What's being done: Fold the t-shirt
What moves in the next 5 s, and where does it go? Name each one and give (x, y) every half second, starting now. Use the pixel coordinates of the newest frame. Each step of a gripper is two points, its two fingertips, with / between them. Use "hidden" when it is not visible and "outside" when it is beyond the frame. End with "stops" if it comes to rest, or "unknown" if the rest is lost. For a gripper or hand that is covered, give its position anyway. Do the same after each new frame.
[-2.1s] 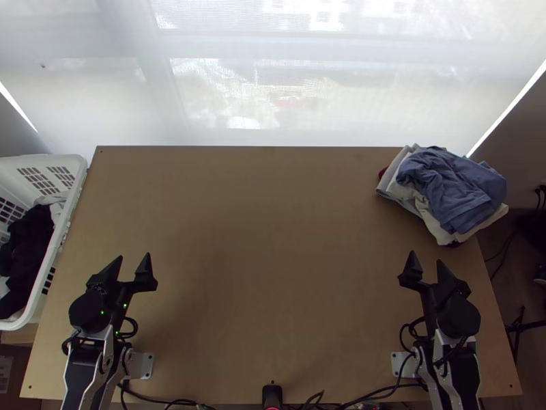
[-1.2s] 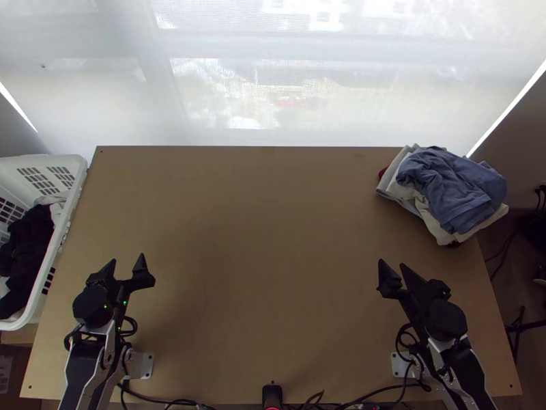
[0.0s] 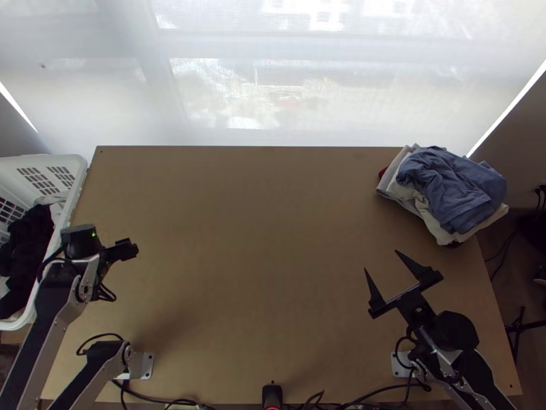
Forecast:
black t-shirt: (23, 258) (23, 258) (23, 258) (23, 258) (23, 258) (22, 256) (20, 252) (20, 220) (70, 216) (152, 235) (235, 254)
robot's left gripper: (93, 254)/(125, 244) (65, 245)/(95, 226) (1, 253)/(31, 233) outside/(2, 241) (2, 257)/(26, 241) (18, 254)/(27, 248) (1, 233)/(1, 233) outside outside (185, 154)/(185, 154) (297, 242)/(297, 242)
robot's right gripper: (362, 269)/(395, 249) (377, 259)/(412, 242) (369, 241)/(403, 229) (356, 226)/(390, 216) (353, 230)/(387, 218) (352, 240)/(384, 224) (356, 238)/(387, 220) (369, 237)/(403, 219) (379, 238)/(415, 222) (390, 235)/(428, 220) (403, 231)/(442, 220)

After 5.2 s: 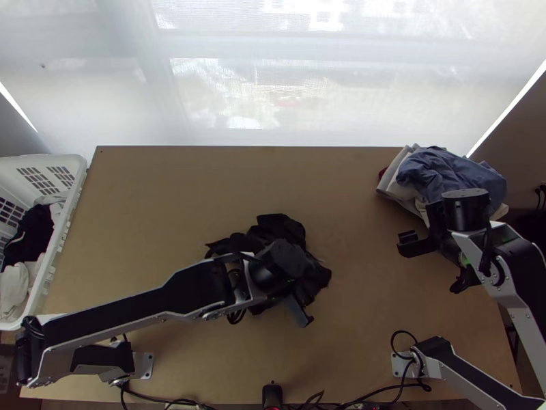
black t-shirt: (268, 262) (277, 270) (284, 277) (284, 277) (281, 272) (263, 230) (240, 209) (216, 195) (193, 181) (194, 186) (195, 189)
robot's left gripper: (303, 267)/(316, 288) (251, 228)/(274, 249) (249, 227)/(272, 243) (265, 235)/(267, 236) (256, 219)/(256, 219) (223, 153)/(223, 153) (167, 83)/(167, 83) (157, 93)/(157, 93) (155, 101)/(155, 101) (165, 125)/(165, 125) (168, 145)/(168, 145)
robot's right gripper: (404, 231)/(443, 220) (387, 232)/(423, 216) (378, 232)/(412, 215) (381, 236)/(415, 220) (381, 235)/(414, 219) (375, 229)/(409, 212) (367, 227)/(399, 208) (310, 233)/(335, 207) (252, 233)/(271, 207) (235, 229)/(253, 206) (231, 217)/(245, 201)

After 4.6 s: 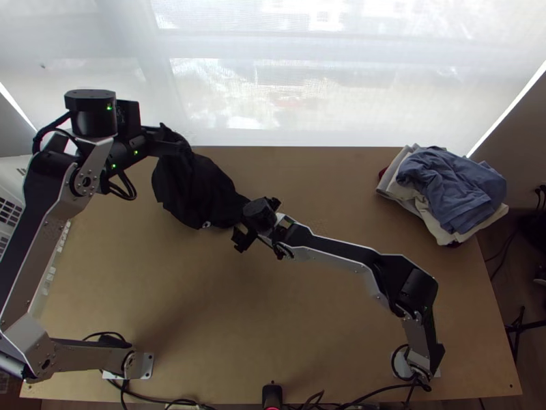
black t-shirt: (195, 187) (195, 190) (196, 190) (209, 188) (229, 192) (235, 210) (249, 227) (259, 240) (254, 242) stops
robot's left gripper: (165, 130)/(165, 130) (169, 145)/(169, 145) (167, 145)/(167, 145) (153, 138)/(153, 138) (96, 110)/(96, 110) (102, 152)/(102, 152) (186, 232)/(186, 232) (200, 205)/(200, 205) (203, 194)/(203, 194) (198, 180)/(198, 180) (199, 178)/(199, 178)
robot's right gripper: (232, 226)/(250, 204) (233, 214)/(242, 202) (238, 204)/(238, 204) (262, 175)/(262, 175) (330, 138)/(330, 138) (392, 149)/(392, 149) (398, 161)/(398, 161) (371, 169)/(381, 165) (299, 213)/(325, 191) (228, 271)/(242, 239) (212, 292)/(224, 260)

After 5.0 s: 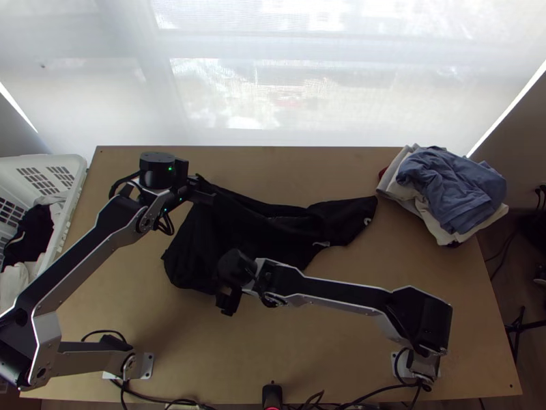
black t-shirt: (253, 238) (255, 237) (262, 231) (275, 229) (289, 230) (296, 232) (303, 233) (308, 234) (309, 234) (314, 230) (305, 185)
robot's left gripper: (199, 178)/(199, 178) (196, 179)/(196, 179) (194, 182)/(194, 182) (206, 198)/(221, 204) (207, 219)/(227, 233) (199, 228)/(216, 246) (205, 219)/(218, 241) (212, 217)/(223, 235) (218, 225)/(219, 225) (214, 203)/(214, 203) (167, 121)/(167, 121)
robot's right gripper: (212, 292)/(224, 260) (217, 275)/(219, 271) (253, 240)/(253, 240) (324, 226)/(324, 226) (373, 237)/(373, 237) (385, 236)/(385, 236) (405, 235)/(405, 235) (406, 236)/(406, 236) (406, 235)/(406, 235) (407, 223)/(407, 223) (414, 170)/(414, 170)

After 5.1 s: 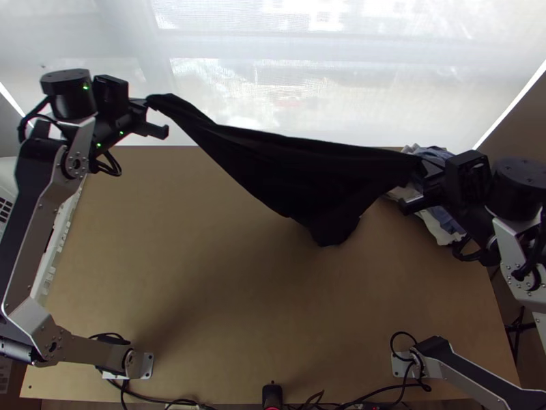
black t-shirt: (303, 174) (299, 153) (295, 132) (299, 170) (281, 199) (254, 200) (249, 212) (248, 220) stops
robot's left gripper: (152, 103)/(152, 103) (67, 18)/(67, 18) outside (97, 69)/(97, 69) (107, 134)/(107, 134) (88, 157)/(88, 157) (84, 188)/(84, 188) (94, 202)/(94, 202) (106, 209)/(106, 209) (111, 217)/(111, 217) (114, 218)/(114, 218)
robot's right gripper: (418, 158)/(418, 158) (475, 90)/(475, 90) outside outside (421, 90)/(421, 90) (325, 92)/(325, 92) (279, 115)/(280, 114) (268, 134)/(294, 121) (252, 205)/(277, 181) (241, 295)/(250, 266) (234, 310)/(238, 287)

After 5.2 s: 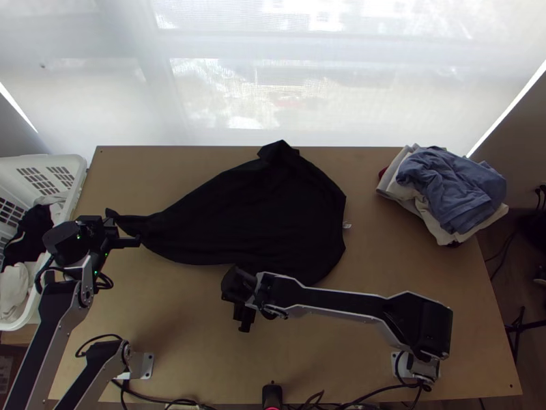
black t-shirt: (250, 221) (250, 221) (252, 210) (275, 192) (289, 176) (272, 160) (265, 154) (268, 190) (272, 236) (261, 240) (254, 231)
robot's left gripper: (115, 217)/(115, 217) (115, 215)/(115, 215) (108, 206)/(108, 206) (97, 188)/(97, 188) (61, 150)/(61, 150) outside outside outside outside (51, 149)/(51, 149) (113, 142)/(113, 142)
robot's right gripper: (232, 305)/(237, 282) (236, 277)/(236, 277) (293, 221)/(293, 221) (364, 185)/(364, 185) (440, 136)/(440, 136) (536, 90)/(536, 90) outside outside outside (469, 124)/(469, 124) (389, 120)/(389, 120)

